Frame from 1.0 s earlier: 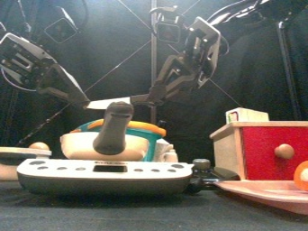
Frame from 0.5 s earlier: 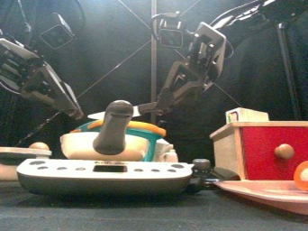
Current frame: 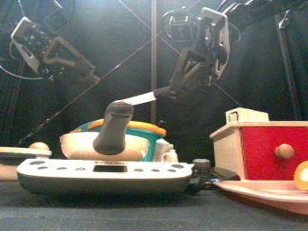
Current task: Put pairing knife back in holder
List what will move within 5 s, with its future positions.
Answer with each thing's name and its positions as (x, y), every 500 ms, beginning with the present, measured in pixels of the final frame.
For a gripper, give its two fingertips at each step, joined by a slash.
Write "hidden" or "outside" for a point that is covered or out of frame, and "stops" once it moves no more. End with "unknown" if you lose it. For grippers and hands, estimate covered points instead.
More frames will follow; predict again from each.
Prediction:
paring knife with black handle: (144, 97) (164, 95) (176, 107) (179, 121) (178, 123) (177, 125) (176, 127) (174, 130) (170, 133) (165, 136) (165, 137)
left gripper: (100, 79)/(96, 84) (92, 64)/(92, 73) (89, 73)/(89, 81) (88, 75)/(88, 82) (87, 76)/(87, 84) (86, 78)/(86, 86) stops
right gripper: (172, 92)/(170, 96) (179, 84)/(182, 87) (185, 97)/(188, 98) (186, 111)/(190, 111) (185, 112)/(189, 112) (184, 114)/(187, 114) (182, 116)/(186, 117) (179, 119)/(183, 119) (175, 122)/(179, 122) (170, 125)/(174, 125) (164, 124)/(172, 125)

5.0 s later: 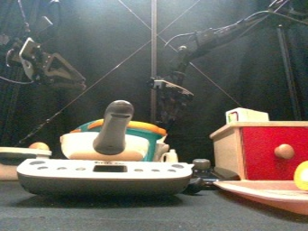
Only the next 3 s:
right gripper: (164, 124)/(172, 125) (167, 118)/(174, 120) (178, 116)/(183, 120) (177, 120)/(181, 121) (176, 122)/(180, 123) (174, 124)/(178, 125) (173, 126)/(178, 126)

